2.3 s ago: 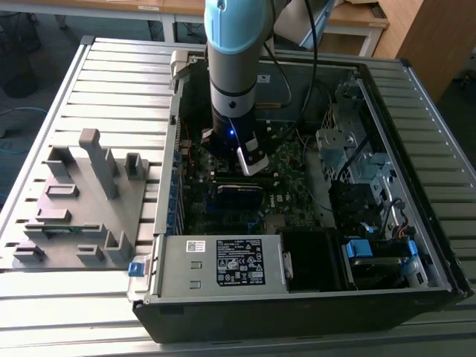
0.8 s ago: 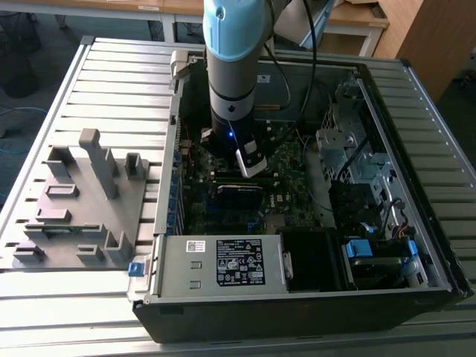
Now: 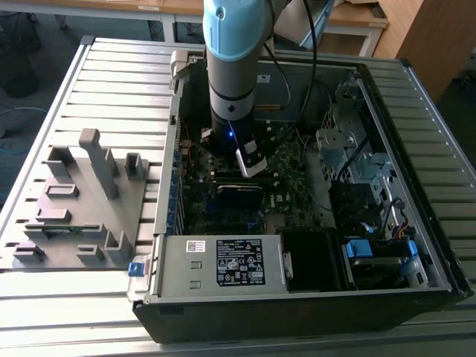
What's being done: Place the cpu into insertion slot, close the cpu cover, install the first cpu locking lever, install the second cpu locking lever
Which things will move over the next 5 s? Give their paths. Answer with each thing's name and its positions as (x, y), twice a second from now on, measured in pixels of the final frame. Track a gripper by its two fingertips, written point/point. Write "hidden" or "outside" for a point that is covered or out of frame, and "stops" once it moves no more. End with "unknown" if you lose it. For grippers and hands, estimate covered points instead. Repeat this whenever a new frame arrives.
black robot gripper: (229, 164)/(232, 164) (229, 160)/(232, 160) (229, 156)/(232, 156) (230, 151)/(233, 151) (230, 148)/(233, 148) (231, 147)/(234, 147) (234, 148)/(237, 148) (236, 149)/(239, 149) (238, 150)/(241, 150) (238, 153)/(241, 153) (238, 155)/(241, 155)

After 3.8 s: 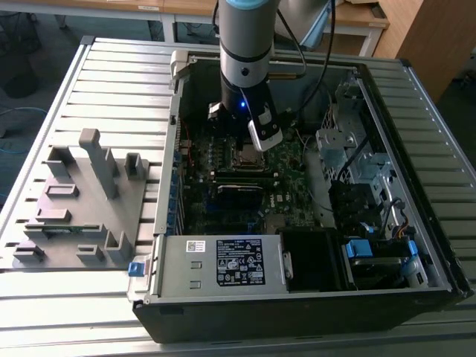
black robot gripper: (238, 150)/(241, 150) (238, 152)/(241, 152) (238, 154)/(241, 154) (239, 157)/(242, 157) (239, 159)/(242, 159) (238, 163)/(241, 163) (237, 165)/(240, 165) (235, 167)/(238, 167) stops

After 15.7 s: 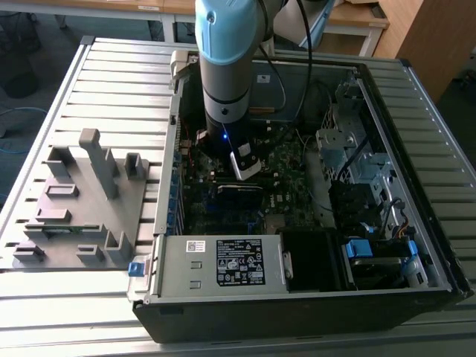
black robot gripper: (225, 166)/(228, 166) (225, 165)/(228, 165) (226, 165)/(229, 165) (228, 165)/(231, 165) (230, 164)/(233, 164) (232, 163)/(235, 163) (234, 162)/(237, 162) (236, 161)/(239, 161) (239, 160)/(242, 160) (243, 160)/(246, 160) (244, 160)/(247, 160)

